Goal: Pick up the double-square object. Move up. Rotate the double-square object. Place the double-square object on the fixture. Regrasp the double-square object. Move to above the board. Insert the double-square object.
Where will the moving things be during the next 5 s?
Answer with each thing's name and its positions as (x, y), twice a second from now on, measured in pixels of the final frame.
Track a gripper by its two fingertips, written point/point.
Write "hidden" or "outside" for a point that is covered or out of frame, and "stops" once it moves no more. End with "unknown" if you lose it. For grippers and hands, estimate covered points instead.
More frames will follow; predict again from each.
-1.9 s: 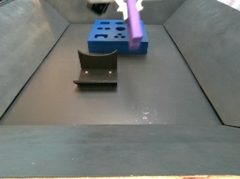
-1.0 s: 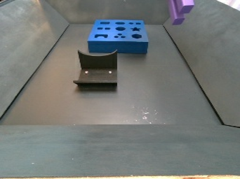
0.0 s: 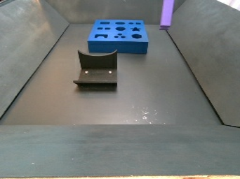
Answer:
purple double-square object: (168, 9) (166, 10) (165, 10) (164, 10) (164, 10) (163, 9) (164, 10) (162, 25) (158, 41) (156, 50) (154, 58)
gripper: outside outside outside outside outside/(175, 0) outside/(173, 0) outside/(172, 3) (163, 21)/(167, 26) (159, 38)/(162, 43) (156, 51)/(159, 57) (154, 50)/(160, 64)

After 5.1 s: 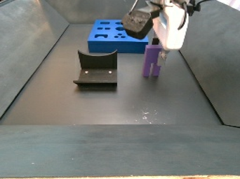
purple double-square object: (153, 60) (153, 60) (153, 60) (153, 60) (153, 60) (153, 60) (153, 60) (153, 60) (157, 60) (170, 54) (184, 45)
gripper: (154, 49)/(160, 62) (156, 34)/(164, 47) (156, 30)/(169, 42) (152, 30)/(173, 41) (149, 31)/(176, 40) (147, 33)/(177, 38) (147, 35)/(176, 36) (146, 45)/(174, 46) (145, 57)/(171, 58) (160, 54)/(172, 55) (177, 43)/(190, 44)

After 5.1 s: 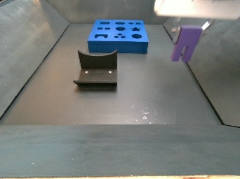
purple double-square object: (187, 43) (196, 25) (203, 10) (207, 3) hidden hidden hidden hidden hidden hidden hidden
gripper: (179, 40)/(192, 41) (188, 23)/(202, 24) (195, 3)/(210, 4) outside outside outside outside outside outside outside outside

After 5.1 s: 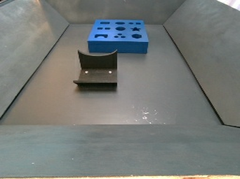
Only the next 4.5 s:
purple double-square object: hidden hidden hidden hidden hidden hidden hidden (104, 10) (104, 13) (105, 17)
gripper: outside outside outside outside outside outside outside (99, 8)/(108, 9) (100, 12)/(109, 14) (101, 17)/(110, 18)

